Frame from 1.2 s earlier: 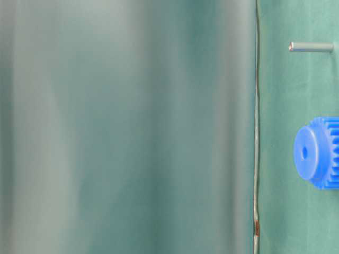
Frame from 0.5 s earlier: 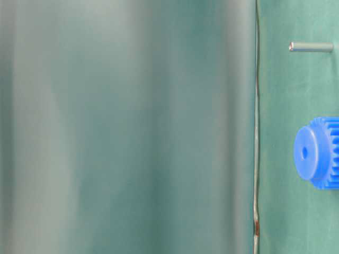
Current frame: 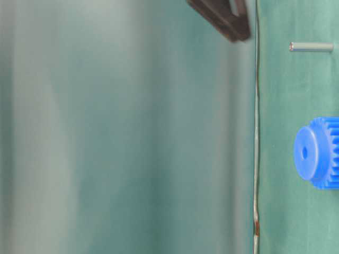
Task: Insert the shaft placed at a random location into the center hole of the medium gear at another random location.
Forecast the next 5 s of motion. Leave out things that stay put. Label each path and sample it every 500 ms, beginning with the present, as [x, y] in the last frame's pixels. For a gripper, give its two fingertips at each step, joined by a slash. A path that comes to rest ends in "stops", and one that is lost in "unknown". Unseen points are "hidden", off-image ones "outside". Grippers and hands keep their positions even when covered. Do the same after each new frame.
metal shaft: [311, 47] [311, 47] [311, 47] [307, 50] [289, 65] [270, 80] [261, 109] [266, 151] [277, 154] [282, 156] [275, 156]
black robot gripper: [246, 39]/[235, 41] [303, 55]/[285, 54] [300, 55]/[288, 54] [293, 58]/[288, 57] [273, 72]/[269, 72] [254, 87]/[250, 87] [244, 117]/[240, 116] [247, 159]/[244, 157] [258, 164]/[254, 162] [263, 168]/[259, 166] [256, 166]/[252, 164]

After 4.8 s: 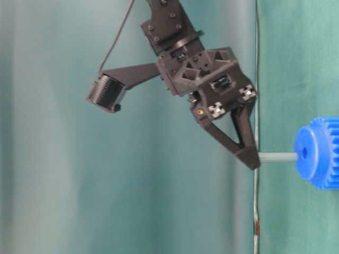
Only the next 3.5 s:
metal shaft: [275, 158] [274, 153] [287, 153] [295, 152] [317, 151] hidden hidden hidden
black robot gripper: [256, 167]/[253, 166] [256, 163]/[252, 161] [269, 163]/[265, 161] [277, 162]/[273, 161] [299, 161]/[295, 159] [303, 161]/[299, 159] [303, 161]/[299, 159] [311, 165]/[293, 156]

